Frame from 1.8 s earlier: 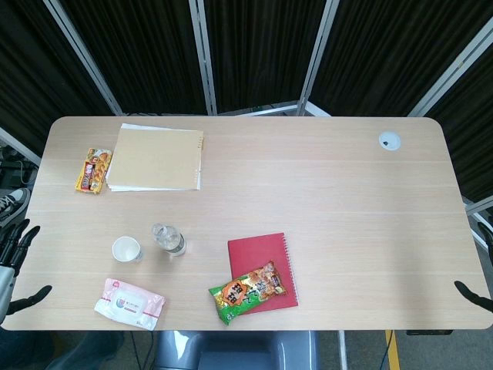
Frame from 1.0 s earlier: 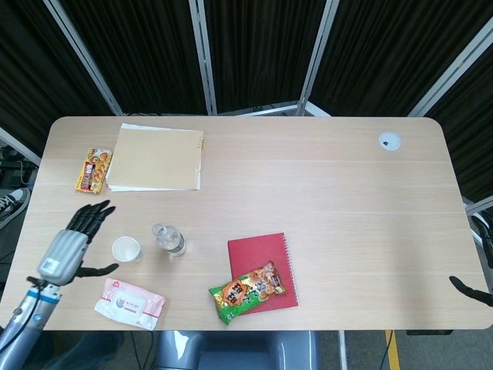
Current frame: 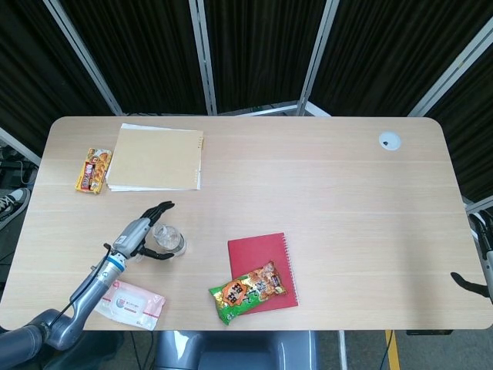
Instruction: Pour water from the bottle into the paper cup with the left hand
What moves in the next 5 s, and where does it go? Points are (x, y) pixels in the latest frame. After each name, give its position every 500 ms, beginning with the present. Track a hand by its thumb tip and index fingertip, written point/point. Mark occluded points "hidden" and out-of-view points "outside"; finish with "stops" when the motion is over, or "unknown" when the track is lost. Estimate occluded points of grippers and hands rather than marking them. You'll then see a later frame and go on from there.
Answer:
clear plastic water bottle: (169, 240) (174, 239) (180, 237) (180, 228) (143, 205) (96, 205) (77, 221) (75, 227) (74, 227) (73, 225) (71, 223)
left robot hand: (173, 254)/(174, 204) (185, 254)/(187, 204) (193, 249)/(196, 221) (194, 238)/(197, 226) (162, 218)/(163, 206) (113, 219)/(111, 197) (84, 236)/(89, 208) (78, 243)/(91, 215) (76, 243)/(91, 216) (74, 241)/(91, 214) (73, 240)/(90, 212)
right robot hand: (451, 274)/(469, 215) (451, 272)/(468, 214) (449, 272)/(465, 214) (448, 273)/(464, 215) (448, 275)/(465, 216) (445, 277)/(460, 218) stops

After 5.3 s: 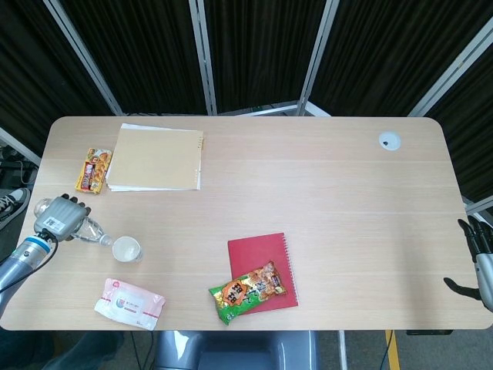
clear plastic water bottle: (70, 221) (72, 223) (75, 225) (77, 218) (127, 209) (176, 214) (185, 222) (188, 228) stops
left robot hand: (72, 239)/(89, 210) (75, 240)/(91, 211) (79, 241)/(94, 213) (85, 233)/(92, 206) (147, 220)/(146, 208) (194, 223)/(193, 213) (201, 231)/(199, 219) (202, 239)/(203, 216) (195, 246)/(195, 201) (165, 247)/(163, 192) (114, 250)/(108, 193)
right robot hand: (444, 279)/(458, 220) (444, 279)/(458, 220) (444, 279)/(458, 220) (444, 279)/(459, 220) (445, 279)/(461, 220) (449, 278)/(467, 219) (450, 277)/(469, 219) (450, 277)/(469, 219) (450, 277)/(469, 219) (450, 276)/(470, 217) (455, 274)/(478, 214)

